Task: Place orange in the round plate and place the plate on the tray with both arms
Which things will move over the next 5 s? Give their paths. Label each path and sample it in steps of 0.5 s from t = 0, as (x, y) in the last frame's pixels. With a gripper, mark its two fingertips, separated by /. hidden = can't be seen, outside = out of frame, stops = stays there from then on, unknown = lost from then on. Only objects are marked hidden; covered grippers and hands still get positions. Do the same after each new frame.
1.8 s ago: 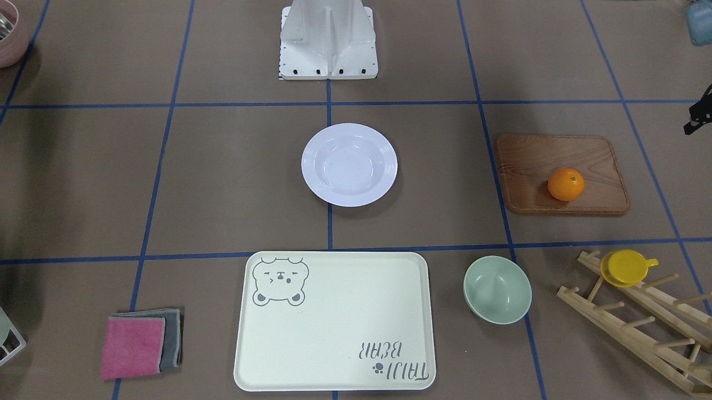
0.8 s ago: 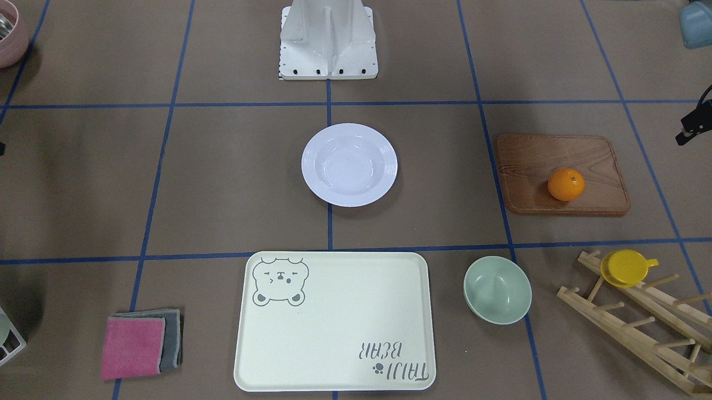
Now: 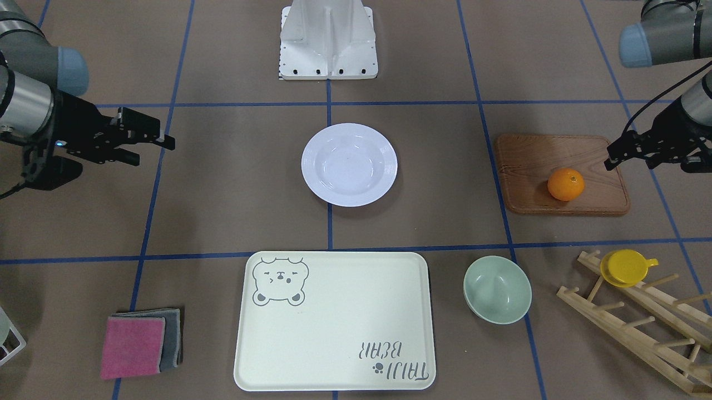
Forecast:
orange: (566, 184) (566, 184) (566, 185) (565, 185) (564, 185) (526, 184) (477, 180) (429, 169) (381, 158) (372, 160) (373, 166)
robot's left gripper: (648, 166)/(608, 166) (619, 179)/(581, 182) (600, 185)/(565, 188) (589, 182)/(554, 186) (582, 183)/(551, 187) (563, 184)/(535, 188) (492, 175)/(462, 182) (425, 158)/(396, 165) (392, 150)/(364, 156) (386, 159)/(358, 165) (389, 157)/(355, 164)
robot's right gripper: (173, 145)/(140, 161) (245, 138)/(217, 154) (261, 134)/(235, 150) (262, 134)/(235, 150) (265, 134)/(239, 150) (281, 135)/(258, 154) (302, 144)/(281, 162) (307, 150)/(287, 165) (313, 149)/(292, 163) (324, 147)/(303, 161) (331, 149)/(311, 162)

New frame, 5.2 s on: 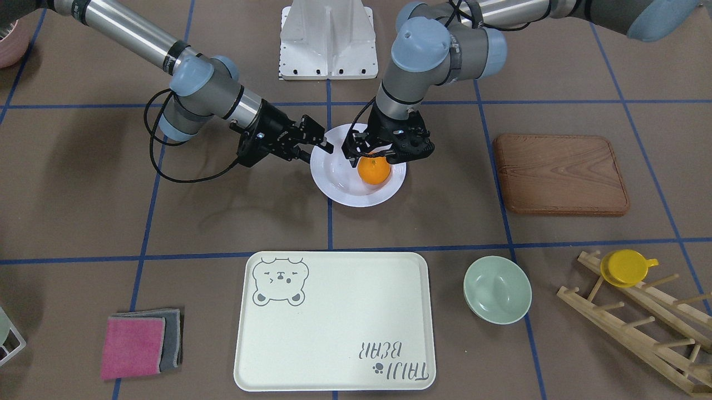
orange: (374, 169) (386, 168) (393, 171) (396, 182) (384, 233) (373, 283) (361, 330) (356, 325) (356, 323) stops
round white plate: (358, 166) (371, 164) (377, 165) (380, 175) (370, 223) (361, 271) (351, 315) (346, 313) stops
robot's left gripper: (391, 156)/(356, 163) (413, 152)/(375, 157) (428, 149)/(390, 154) (461, 151)/(422, 153) (549, 169)/(506, 164) (580, 174)/(537, 168) (585, 174)/(541, 169) (590, 174)/(547, 169) (602, 174)/(558, 168) (654, 167)/(608, 159) (699, 154)/(653, 146)
robot's right gripper: (332, 150)/(313, 162) (336, 151)/(329, 156) (342, 147)/(341, 148) (341, 157)/(340, 158) (339, 217)/(339, 218) (328, 261)/(327, 261) (325, 273)/(325, 272) (330, 266)/(311, 264) (277, 226)/(233, 233) (181, 201)/(135, 210) (31, 185)/outside

